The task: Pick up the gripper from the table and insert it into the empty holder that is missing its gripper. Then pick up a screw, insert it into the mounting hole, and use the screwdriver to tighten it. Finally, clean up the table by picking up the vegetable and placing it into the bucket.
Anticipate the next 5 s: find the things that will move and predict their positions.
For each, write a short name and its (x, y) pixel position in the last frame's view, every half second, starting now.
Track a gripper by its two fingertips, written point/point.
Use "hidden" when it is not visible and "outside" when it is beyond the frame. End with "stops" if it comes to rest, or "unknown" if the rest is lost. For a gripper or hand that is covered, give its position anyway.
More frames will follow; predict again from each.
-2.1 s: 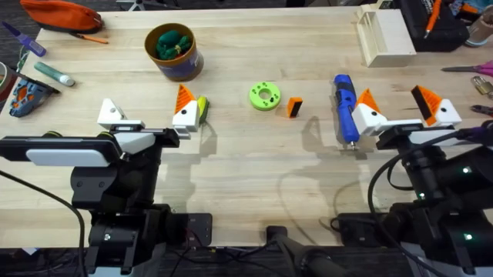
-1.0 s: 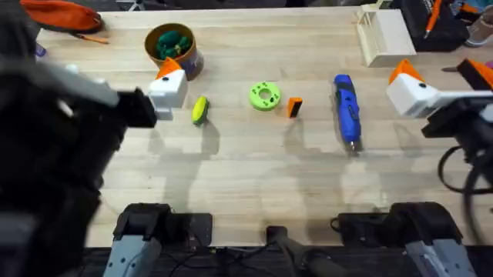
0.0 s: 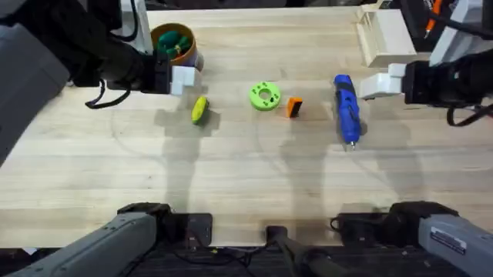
left gripper: (193, 86)/(132, 86) (211, 107)/(163, 92) (217, 114)/(171, 96) (212, 115)/(178, 99) (205, 111)/(183, 98) (205, 83)/(177, 73) (206, 66)/(148, 53) (198, 59)/(112, 51) (178, 61)/(74, 73) (166, 59)/(52, 81) (163, 22)/(63, 37)

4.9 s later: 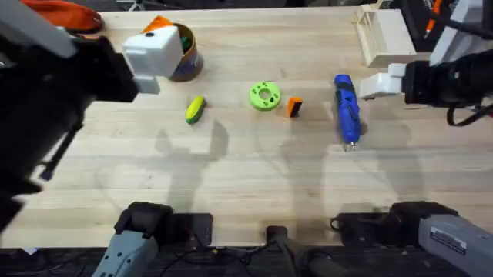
left gripper: (159, 15)/(58, 31) (179, 50)/(85, 62) (199, 82)/(115, 80) (214, 95)/(136, 84) (230, 113)/(160, 89) (245, 137)/(185, 98) (254, 155)/(202, 107) (256, 160)/(206, 110) (257, 166)/(210, 113) stops

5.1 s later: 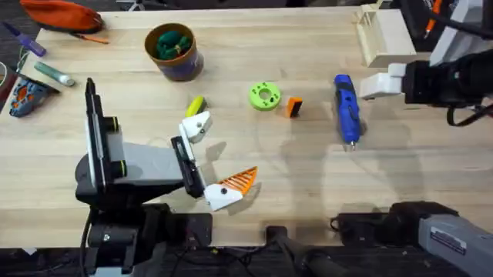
right gripper: (364, 98)/(425, 100) (350, 97)/(412, 99) (302, 103)/(354, 100) (282, 107)/(331, 101) (274, 112)/(320, 104) (274, 110)/(317, 102) (279, 109)/(307, 105) (281, 110)/(303, 106) (283, 109)/(302, 106) (287, 109)/(300, 108) (290, 109)/(300, 109)

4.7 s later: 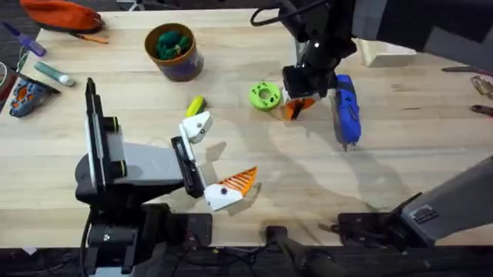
orange gripper finger with black pad: (295, 109) (295, 109) (285, 90) (273, 99) (266, 109) (262, 120) (257, 125) (251, 122) (247, 119) (248, 120) (244, 127)
right gripper: (290, 109)/(300, 109) (290, 109)/(300, 109) (281, 90)/(291, 93) (269, 98)/(275, 104) (263, 108)/(268, 115) (261, 119)/(265, 125) (258, 124)/(262, 130) (251, 121)/(256, 127) (249, 117)/(253, 124) (250, 119)/(254, 125) (246, 125)/(250, 132)

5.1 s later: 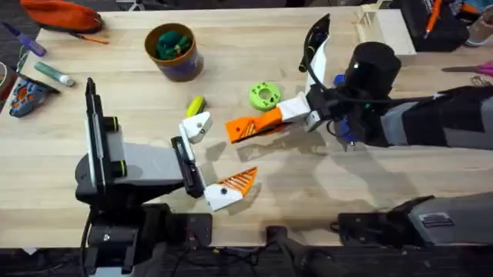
orange gripper finger with black pad: (243, 129) (239, 129) (228, 127) (224, 128) (222, 128) (221, 128) (219, 128) (214, 129) (210, 128) stops
right gripper: (245, 126)/(250, 134) (240, 126)/(246, 135) (230, 124)/(235, 132) (226, 124)/(231, 133) (224, 124)/(230, 133) (222, 124)/(228, 133) (220, 124)/(226, 132) (216, 125)/(223, 133) (212, 124)/(218, 132) (209, 122)/(215, 131) (208, 122)/(214, 130)

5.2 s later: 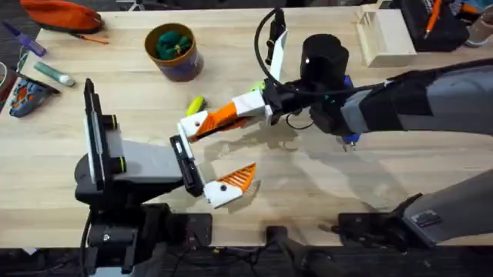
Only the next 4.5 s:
left gripper: (256, 162)/(208, 112) (256, 162)/(208, 112) (257, 165)/(236, 122) stops
right gripper: (207, 122)/(213, 130) (207, 122)/(213, 130) (207, 119)/(218, 129) (212, 115)/(226, 127) (216, 110)/(235, 126) (237, 104)/(263, 111) (269, 97)/(304, 86) (271, 102)/(304, 81) (265, 109)/(291, 88) (265, 109)/(281, 96)

